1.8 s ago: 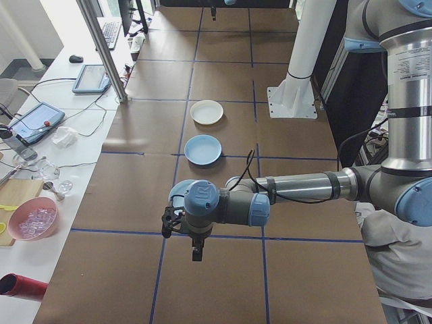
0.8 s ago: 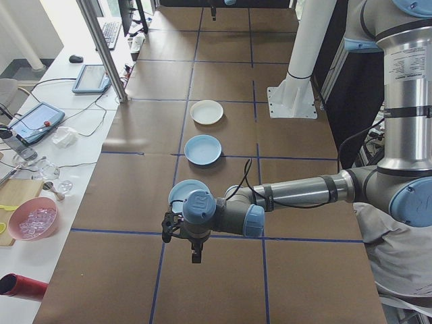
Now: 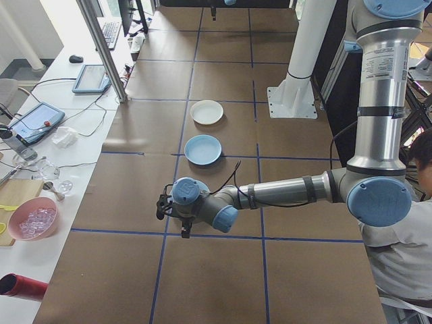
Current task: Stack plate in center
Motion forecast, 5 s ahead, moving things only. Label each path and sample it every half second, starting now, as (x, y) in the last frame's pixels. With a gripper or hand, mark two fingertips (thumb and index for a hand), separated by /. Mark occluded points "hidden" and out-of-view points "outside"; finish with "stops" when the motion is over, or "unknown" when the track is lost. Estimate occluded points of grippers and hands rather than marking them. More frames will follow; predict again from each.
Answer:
light blue plate: (190, 196) (190, 196) (190, 196) (190, 196) (190, 195) (190, 195) (192, 193) (194, 184) (194, 170) (197, 157) (201, 146)
left gripper: (183, 238)/(188, 238) (178, 237)/(182, 237) (178, 234)/(182, 234) (179, 231)/(183, 231) (181, 230)/(185, 230) (182, 228)/(186, 228) (184, 225)/(188, 225) (186, 215)/(189, 215) (188, 200)/(192, 200) (191, 185)/(195, 185) (195, 171)/(199, 171)

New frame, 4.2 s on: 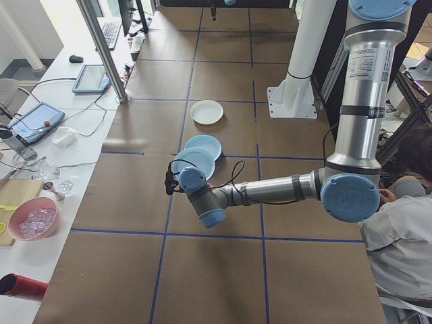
light blue plate: (194, 165) (199, 153) (203, 141) (205, 140) (206, 141) (205, 143) (203, 145) (203, 146) stops
left gripper: (189, 194)/(192, 194) (193, 180)/(196, 180) (197, 166)/(200, 166) (199, 164)/(203, 164) (201, 165)/(205, 165) (201, 166)/(205, 166) (201, 167)/(204, 167) (199, 167)/(203, 167) (198, 162)/(202, 162) (197, 158)/(201, 158) (197, 149)/(202, 149)

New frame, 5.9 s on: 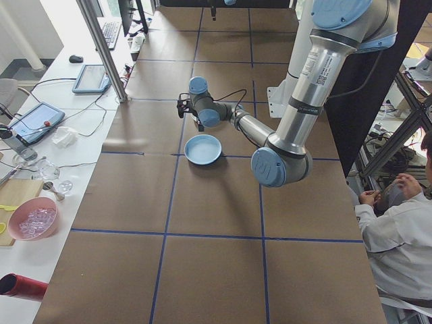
cream plate: (207, 112) (207, 112) (207, 112) (205, 112) (203, 111) (200, 111) (197, 117) (196, 125) (198, 135) (198, 138) (197, 141)
left gripper: (199, 131)/(203, 131) (202, 130)/(206, 130) (206, 129)/(209, 129) (206, 127)/(209, 127) (202, 125)/(206, 125) (199, 124)/(203, 124) (196, 132)/(200, 132) (195, 141)/(199, 141) (198, 152)/(201, 152) (196, 155)/(200, 155) (195, 159)/(199, 159)
hand on the right: (398, 184)/(395, 179) outside outside outside outside (379, 195)/(376, 192) stops

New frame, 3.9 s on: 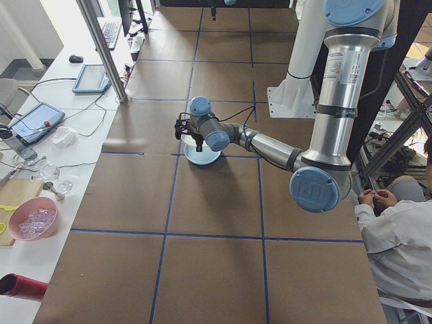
cream plate: (198, 134) (198, 137) (197, 140) (197, 142) (197, 142) (198, 142) (199, 143) (200, 145) (202, 148) stops
left gripper: (198, 151)/(201, 151) (197, 155)/(200, 155) (195, 158)/(199, 158) (195, 161)/(198, 161) (195, 160)/(199, 160) (196, 160)/(200, 160) (197, 160)/(200, 160) (197, 161)/(200, 161) (196, 161)/(200, 161) (195, 167)/(198, 167) (193, 172)/(197, 172)

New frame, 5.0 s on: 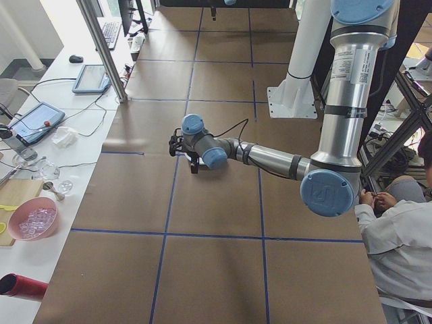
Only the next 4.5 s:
left gripper: (192, 173)/(196, 173) (183, 207)/(188, 207) (174, 241)/(179, 241) (167, 269)/(173, 269) (170, 271)/(176, 272) (174, 274)/(180, 274) (175, 269)/(180, 269) stops
hand on the left: (373, 196)/(367, 192) outside outside outside outside outside outside outside outside (391, 234)/(387, 231)

